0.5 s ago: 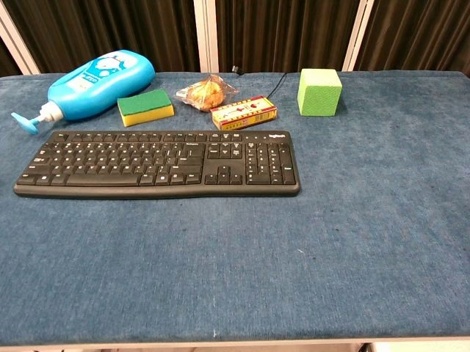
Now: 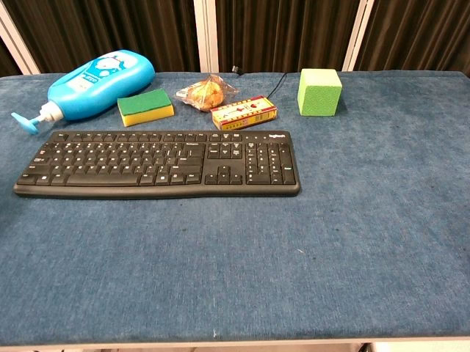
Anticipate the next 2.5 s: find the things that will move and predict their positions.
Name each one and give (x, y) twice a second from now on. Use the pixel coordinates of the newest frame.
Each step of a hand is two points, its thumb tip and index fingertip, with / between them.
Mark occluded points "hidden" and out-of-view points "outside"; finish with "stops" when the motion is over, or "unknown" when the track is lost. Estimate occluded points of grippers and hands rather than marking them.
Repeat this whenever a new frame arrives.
five-fingered robot hand: outside (45, 130)/(69, 122) (63, 150)/(86, 143) (76, 165)/(98, 158) (66, 148)/(91, 137) outside

